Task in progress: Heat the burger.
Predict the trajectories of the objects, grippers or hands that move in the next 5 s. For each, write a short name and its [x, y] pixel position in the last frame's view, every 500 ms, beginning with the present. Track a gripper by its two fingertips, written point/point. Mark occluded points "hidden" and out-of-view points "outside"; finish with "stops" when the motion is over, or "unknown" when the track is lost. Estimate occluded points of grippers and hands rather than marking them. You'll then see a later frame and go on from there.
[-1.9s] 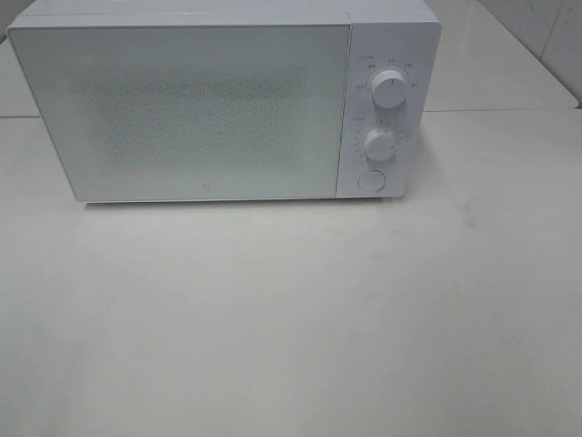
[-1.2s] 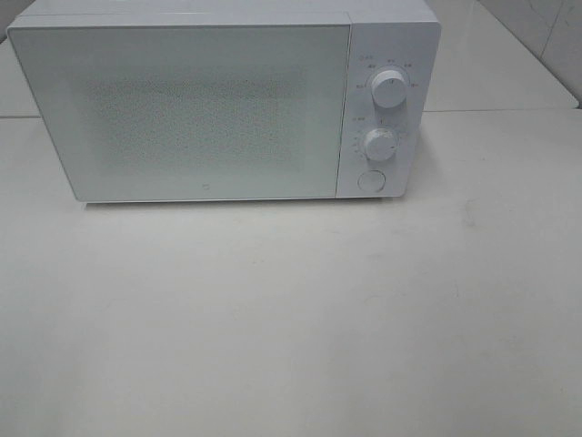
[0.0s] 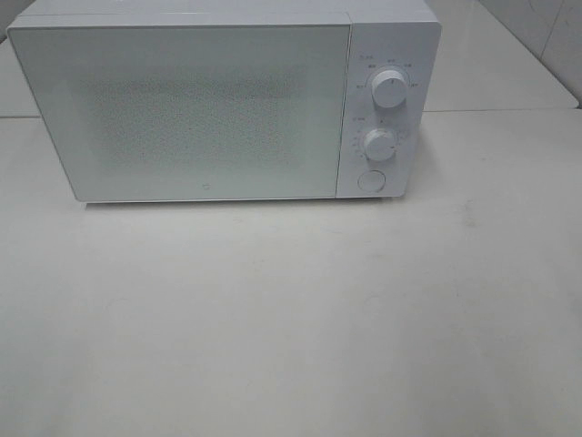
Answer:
black robot gripper: outside outside [504, 118]/[508, 112] [477, 138]/[482, 132] [431, 170]/[437, 167] [389, 183]/[396, 181] [384, 180]/[390, 181] [398, 185]/[401, 190] [404, 187]/[404, 193] [391, 183]/[392, 188] [380, 181]/[381, 187]

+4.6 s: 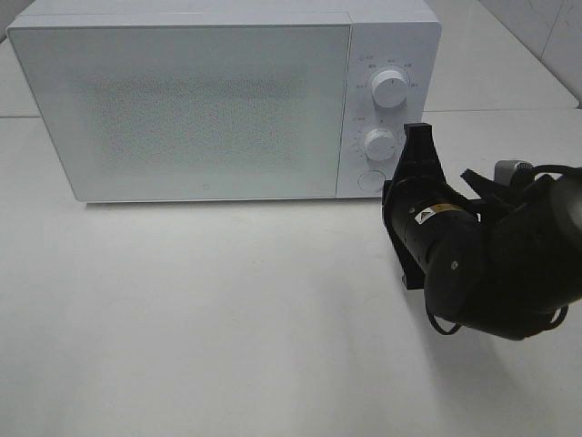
white microwave door: [190, 111] [190, 111] [190, 111] [190, 111] [190, 111] [190, 111] [173, 160] [128, 196] stops
black robot gripper: [387, 182]/[388, 188] [378, 181]/[379, 187] [376, 180]/[377, 186] [373, 179]/[374, 185] [371, 178]/[372, 184] [368, 177]/[369, 182] [366, 177]/[367, 182] [367, 177]/[368, 182] [366, 178]/[366, 183] [370, 193]/[372, 198] [361, 221]/[364, 224]

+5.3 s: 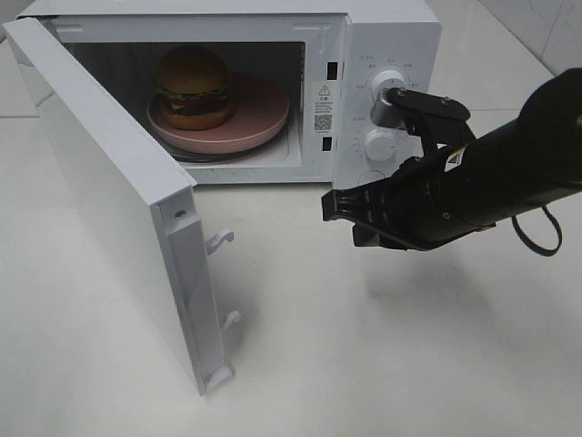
black robot gripper: [355, 239]/[358, 241] [391, 264]/[396, 268] [408, 249]/[414, 254] [404, 239]/[409, 244] [384, 224]/[397, 228] [343, 201]/[368, 205] [304, 186]/[327, 190] [277, 173]/[296, 178] [255, 166]/[269, 176] [247, 153]/[252, 177] [249, 146]/[251, 167]

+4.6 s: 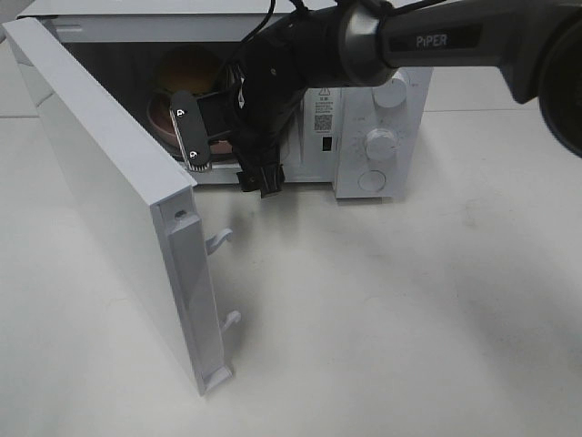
pink plate: [218, 114] [219, 114] [222, 114] [228, 112] [225, 122] [220, 120] [218, 126] [220, 136] [242, 157] [280, 161] [324, 183]
burger: [193, 88] [194, 89] [198, 89] [203, 88] [199, 99] [193, 95] [188, 100] [188, 110] [211, 130] [246, 128] [285, 147]
black robot gripper: [246, 150]/[249, 178] [249, 145]/[252, 164] [254, 140]/[256, 152] [258, 139]/[260, 150] [259, 148]/[262, 160] [259, 144]/[263, 156] [262, 148]/[266, 161] [269, 158]/[274, 171] [298, 179]/[303, 192] [334, 191]/[339, 206] [373, 231]/[381, 249]

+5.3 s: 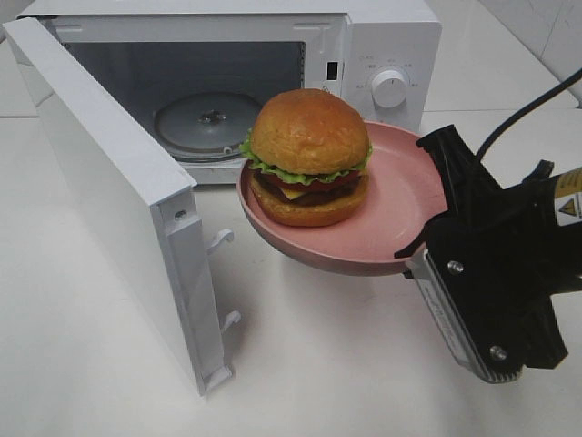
pink plate: [351, 197] [421, 202] [509, 187] [580, 182] [580, 184] [580, 219] [580, 254] [580, 283] [580, 302] [580, 314] [580, 314]
burger: [308, 157] [376, 157] [470, 134] [555, 131] [580, 126] hidden hidden hidden hidden hidden hidden
black robot gripper: [397, 255]/[406, 275] [467, 267]/[476, 288] [538, 250]/[544, 275] [580, 246]/[580, 270] outside outside outside [580, 296]/[580, 319] [577, 305]/[579, 328] [574, 303]/[578, 328] [570, 286]/[580, 314]

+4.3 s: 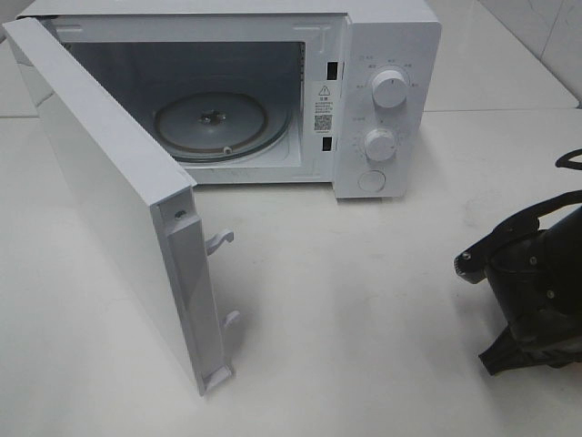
black robot gripper: [575, 310]/[577, 333] [572, 293]/[579, 319] [569, 276]/[580, 305] [566, 259]/[580, 291] outside outside outside outside outside outside outside

